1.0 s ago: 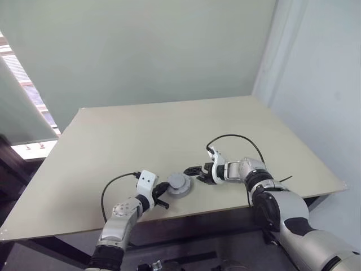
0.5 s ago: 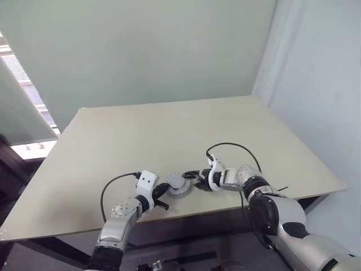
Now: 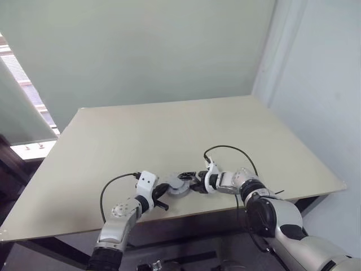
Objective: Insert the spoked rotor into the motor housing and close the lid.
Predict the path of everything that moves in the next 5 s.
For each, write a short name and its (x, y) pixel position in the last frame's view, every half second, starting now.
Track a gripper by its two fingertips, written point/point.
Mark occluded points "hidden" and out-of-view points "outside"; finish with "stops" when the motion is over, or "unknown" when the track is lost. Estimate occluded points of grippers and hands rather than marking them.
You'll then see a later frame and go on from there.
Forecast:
gray round motor housing: (179, 185) (177, 183) (175, 182) (171, 182) (169, 183) (168, 185) (167, 184) (167, 177) (166, 175) (164, 172) (163, 172)
left gripper: (169, 185)/(168, 208) (164, 183)/(168, 200) (158, 181)/(169, 189) (145, 177)/(163, 179) (135, 181)/(152, 178) (132, 184)/(148, 178) (135, 184)/(150, 178) (139, 184)/(152, 177) (148, 178)/(154, 173) (158, 176)/(160, 172) (161, 173)/(165, 165)
right gripper: (178, 177)/(190, 187) (181, 177)/(188, 184) (183, 175)/(187, 181) (181, 176)/(184, 181) (179, 179)/(182, 184) (178, 180)/(180, 186) (177, 181)/(179, 186) (176, 178)/(177, 182) (175, 176)/(176, 180) (174, 172)/(175, 177) (173, 173)/(174, 178)

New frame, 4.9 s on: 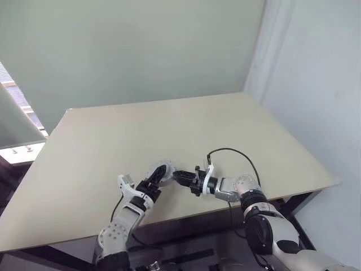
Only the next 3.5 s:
gray round motor housing: (163, 172) (163, 171) (162, 171) (155, 171) (127, 170) (126, 177) (123, 182) (121, 183)
left gripper: (161, 173)/(165, 165) (159, 173)/(162, 165) (156, 173)/(159, 165) (149, 172)/(151, 163) (126, 172)/(128, 163) (125, 178)/(127, 170) (117, 184)/(115, 173) (115, 186)/(111, 172)
right gripper: (173, 173)/(174, 178) (173, 173)/(174, 178) (171, 171)/(174, 179) (174, 165)/(177, 169) (180, 176)/(170, 191) (179, 176)/(169, 195) (179, 175)/(169, 195) (181, 174)/(170, 193)

